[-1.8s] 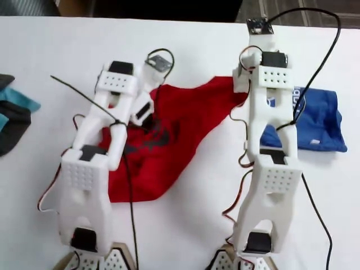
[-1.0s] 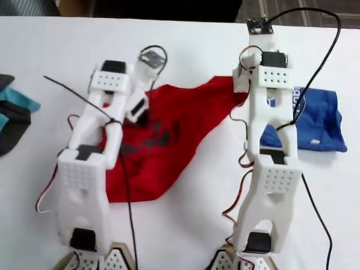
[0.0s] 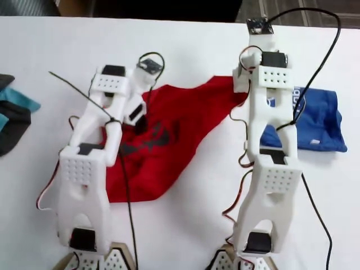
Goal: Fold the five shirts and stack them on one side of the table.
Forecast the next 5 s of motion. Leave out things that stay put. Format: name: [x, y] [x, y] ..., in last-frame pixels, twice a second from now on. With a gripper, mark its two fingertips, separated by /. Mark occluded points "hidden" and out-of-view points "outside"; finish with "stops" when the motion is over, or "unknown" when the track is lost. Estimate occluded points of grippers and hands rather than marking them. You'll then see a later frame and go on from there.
red T-shirt: [159, 134] [159, 134] [159, 115] [160, 99] [166, 90] [173, 80] [176, 73] [177, 68] [170, 69] [187, 106] [186, 123]
left gripper: [120, 127]/[140, 134] [121, 116]/[125, 118] [99, 92]/[103, 94] [78, 73]/[82, 75] [62, 75]/[66, 77] [47, 76]/[51, 79] [41, 74]/[46, 76] [42, 69]/[46, 71] [33, 70]/[37, 72] [24, 102]/[28, 105] [27, 112]/[32, 115]
right gripper: [243, 92]/[247, 92] [243, 92]/[247, 92] [247, 60]/[252, 59] [253, 32]/[258, 31] [263, 22]/[268, 21] [273, 12]/[279, 10] [281, 10]/[287, 8] [286, 13]/[292, 11] [281, 22]/[288, 19] [303, 28]/[311, 29] [292, 38]/[300, 39]

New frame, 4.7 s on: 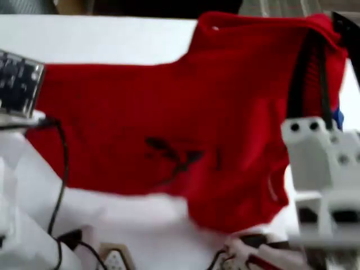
red T-shirt: [194, 121] [181, 124] [167, 126] [157, 130] [158, 137] [159, 145] [159, 153] stops
left gripper: [20, 115]/[25, 119] [32, 110]/[37, 113] [44, 105]/[48, 107] [55, 103]/[58, 105] [57, 115]/[61, 117] [61, 130]/[65, 133] [68, 155]/[72, 158] [71, 170]/[76, 173] [77, 184]/[83, 188] [74, 179]/[80, 182] [69, 168]/[74, 171]
right gripper: [312, 30]/[321, 33] [279, 43]/[285, 44] [245, 56]/[250, 55] [220, 69]/[223, 66] [224, 82]/[227, 80] [227, 100]/[230, 98] [226, 136]/[229, 134] [224, 158]/[228, 156] [221, 176]/[226, 172] [219, 168]/[224, 164] [218, 153]/[222, 150]

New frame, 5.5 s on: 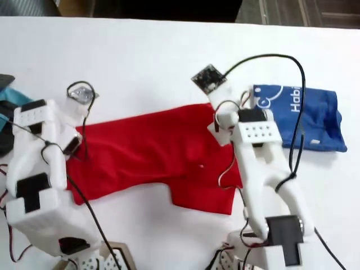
left gripper: [64, 158]/[68, 160] [64, 147]/[68, 149] [64, 136]/[68, 138] [65, 129]/[69, 131] [69, 129]/[73, 131] [72, 128]/[76, 131] [70, 132]/[79, 136] [66, 139]/[83, 145] [65, 150]/[81, 156] [67, 164]/[77, 168] [68, 175]/[72, 177]

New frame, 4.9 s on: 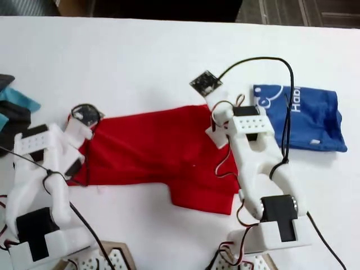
red T-shirt: [158, 152] [158, 152] [158, 152] [158, 151] [158, 146] [158, 138] stops
left gripper: [69, 175]/[73, 177] [63, 168]/[71, 171] [65, 148]/[79, 152] [79, 134]/[89, 137] [81, 128]/[85, 130] [80, 114]/[84, 116] [81, 128]/[85, 130] [81, 154]/[86, 156] stops
right gripper: [215, 141]/[218, 138] [215, 137]/[218, 135] [208, 128]/[213, 125] [201, 123]/[206, 120] [207, 115]/[211, 114] [209, 102]/[213, 100] [203, 111]/[207, 110] [193, 136]/[198, 133] [188, 160]/[194, 157] [185, 169]/[193, 163] [182, 179]/[193, 170]

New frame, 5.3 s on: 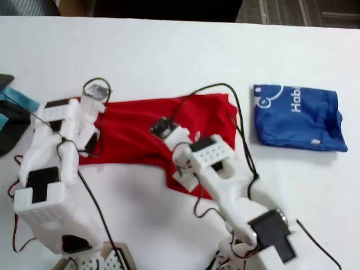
red T-shirt: [157, 137] [157, 137] [157, 137] [157, 137] [157, 136] [155, 132] [153, 128] stops
right gripper: [181, 184]/[192, 174] [181, 187]/[188, 180] [181, 191]/[184, 186] [186, 184]/[188, 180] [193, 167]/[195, 164] [193, 143]/[196, 140] [195, 122]/[198, 119] [197, 110]/[202, 106] [190, 115]/[200, 108] [189, 146]/[196, 141] [194, 140]/[197, 137]

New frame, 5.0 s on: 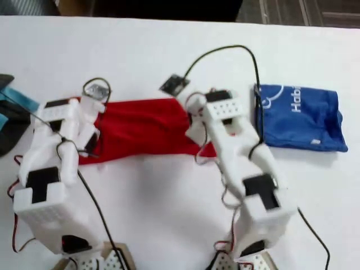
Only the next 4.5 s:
right gripper: [194, 140]/[197, 137] [194, 121]/[197, 118] [200, 123]/[204, 121] [207, 134]/[210, 131] [222, 127]/[226, 125] [201, 124]/[204, 121] [209, 124]/[213, 120] [208, 123]/[215, 117] [207, 122]/[217, 114] [206, 121]/[219, 112]

